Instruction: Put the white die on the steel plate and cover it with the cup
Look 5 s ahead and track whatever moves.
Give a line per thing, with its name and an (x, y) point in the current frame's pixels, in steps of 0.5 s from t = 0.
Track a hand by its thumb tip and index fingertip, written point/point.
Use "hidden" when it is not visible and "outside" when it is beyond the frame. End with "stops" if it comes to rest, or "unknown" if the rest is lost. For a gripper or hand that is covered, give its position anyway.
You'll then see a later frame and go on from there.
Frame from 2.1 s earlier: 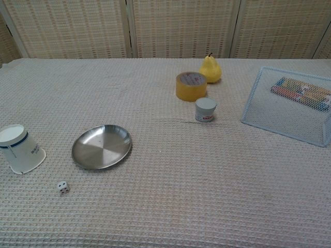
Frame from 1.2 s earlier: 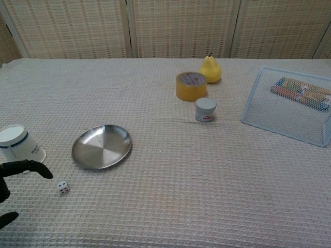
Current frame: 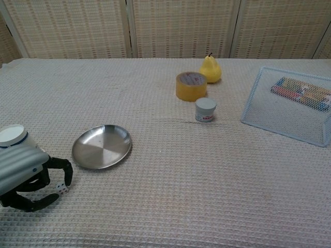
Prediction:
white die: (63, 188) (63, 188) (62, 186) (63, 175) (68, 149) (90, 147) (101, 153) stops
grey and black robot hand: (58, 195)/(68, 184) (59, 195)/(69, 185) (60, 193)/(68, 183) (62, 182)/(69, 172) (68, 156)/(74, 146) (85, 149)/(94, 136) (82, 145)/(102, 119) (53, 137)/(79, 98) (8, 138)/(33, 94) (14, 144)/(44, 105) (13, 146)/(42, 102)

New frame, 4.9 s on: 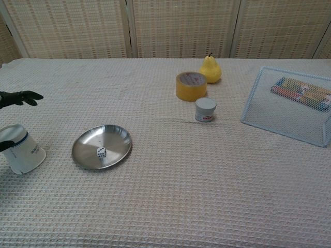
white die: (101, 152) (101, 152) (101, 152) (101, 152) hidden hidden hidden hidden hidden (93, 141) (93, 141)
white paper cup with blue stripe: (21, 150) (21, 150) (19, 152) (43, 132) (97, 137) (98, 139) (90, 128) (96, 140) (79, 127) (43, 125) (26, 140)
grey and black robot hand: (13, 143)/(42, 98) (11, 156)/(41, 119) (14, 154)/(30, 136) (37, 133)/(51, 115) (94, 139)/(106, 123) (96, 143)/(109, 127) (89, 131)/(101, 117) (94, 141)/(107, 126) (79, 129)/(90, 115) (42, 126)/(54, 111) (24, 140)/(47, 108)

